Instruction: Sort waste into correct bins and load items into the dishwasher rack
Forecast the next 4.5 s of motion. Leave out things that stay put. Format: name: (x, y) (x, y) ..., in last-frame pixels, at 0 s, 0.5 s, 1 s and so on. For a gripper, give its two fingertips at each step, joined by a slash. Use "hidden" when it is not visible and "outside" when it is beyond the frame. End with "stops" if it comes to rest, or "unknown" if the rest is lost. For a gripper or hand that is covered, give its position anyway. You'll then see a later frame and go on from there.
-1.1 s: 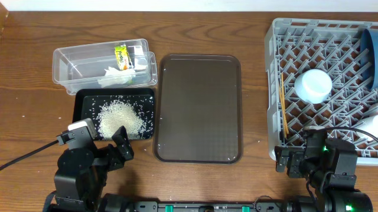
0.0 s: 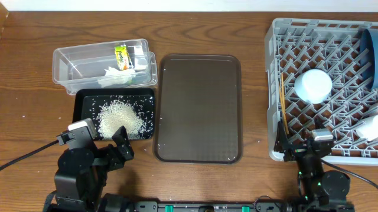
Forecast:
robot's left gripper: (90, 137)/(123, 128) (90, 137)/(123, 128) (90, 137)/(123, 128) (90, 137)/(123, 128) (92, 137)/(123, 127) (106, 118)/(137, 119) (111, 120)/(143, 124) stops

